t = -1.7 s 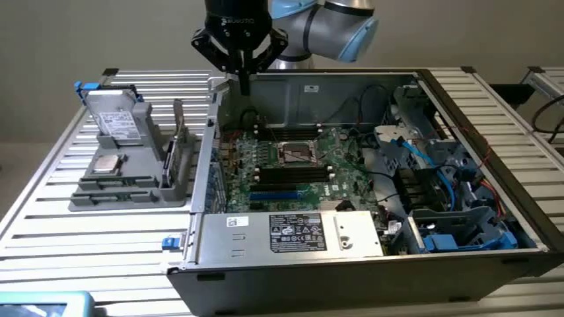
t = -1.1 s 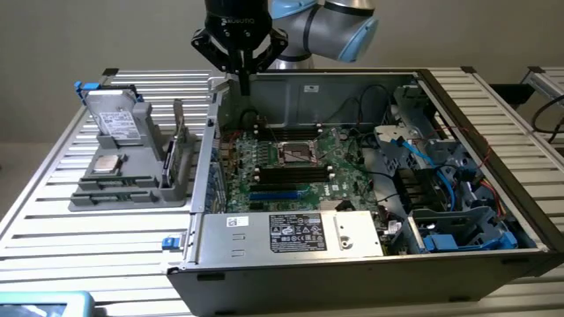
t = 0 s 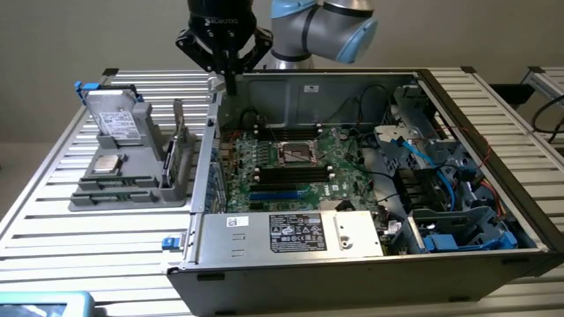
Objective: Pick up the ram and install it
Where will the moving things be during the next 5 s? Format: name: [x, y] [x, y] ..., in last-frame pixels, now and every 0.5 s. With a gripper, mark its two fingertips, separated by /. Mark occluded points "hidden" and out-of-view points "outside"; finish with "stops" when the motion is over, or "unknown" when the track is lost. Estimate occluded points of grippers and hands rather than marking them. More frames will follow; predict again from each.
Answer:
gripper: [232, 92]/[232, 92] [217, 93]/[217, 93] [202, 94]/[202, 94] [187, 98]/[187, 98] [173, 103]/[173, 103] [160, 108]/[160, 108] [149, 112]/[148, 112] [141, 116]/[140, 116] [138, 119]/[138, 119] [137, 121]/[137, 121] [134, 125]/[133, 125]

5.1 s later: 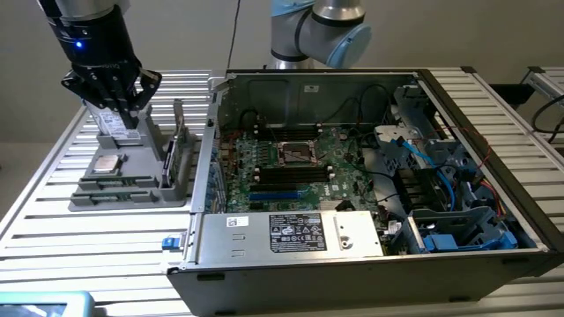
gripper: [133, 126]/[132, 126] [126, 129]/[126, 129] [119, 132]/[118, 132] [110, 133]/[110, 133] [106, 134]/[105, 134] stops

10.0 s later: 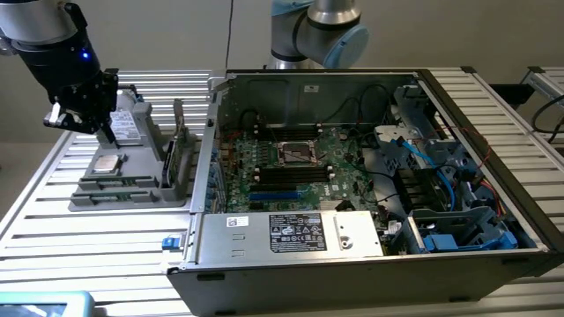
gripper: [108, 141]/[108, 141] [108, 141]/[108, 141] [108, 141]/[108, 141] [108, 141]/[108, 141] [107, 139]/[105, 144] [110, 138]/[102, 152] [111, 143]/[103, 158] [110, 152]/[102, 167] [111, 156]/[104, 171] [112, 160]/[106, 175] [112, 161]/[105, 176]

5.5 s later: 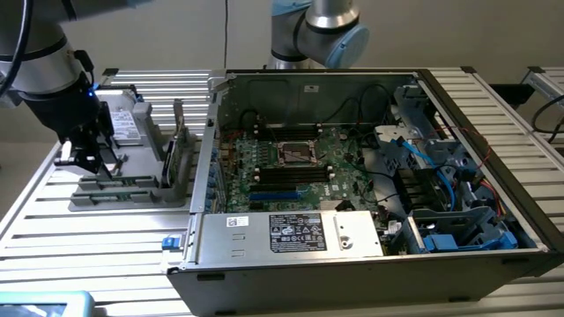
gripper: [111, 163]/[105, 178] [112, 166]/[107, 181] [114, 170]/[109, 184] [116, 173]/[111, 187] [118, 174]/[113, 188] [119, 177]/[114, 192] [120, 182]/[116, 196] [122, 185]/[117, 199] [122, 186]/[118, 201] [123, 188]/[118, 202] [123, 192]/[121, 200]

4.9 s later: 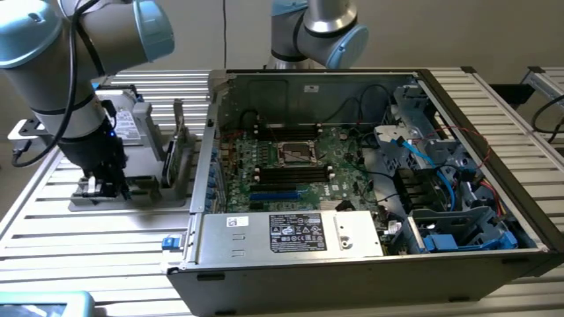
green RAM stick: [113, 196] [110, 193] [106, 186] [100, 179] [97, 170] [95, 162] [98, 153] [103, 142] [109, 131] [117, 122] [122, 117]
gripper: [123, 191]/[120, 202] [120, 193]/[120, 195] [116, 186]/[115, 187] [111, 178]/[110, 179] [107, 169]/[106, 171] [108, 161]/[107, 162] [111, 152]/[110, 153] [117, 141]/[116, 143] [123, 130]/[123, 131] [131, 120]/[130, 121] [143, 114]/[142, 116]

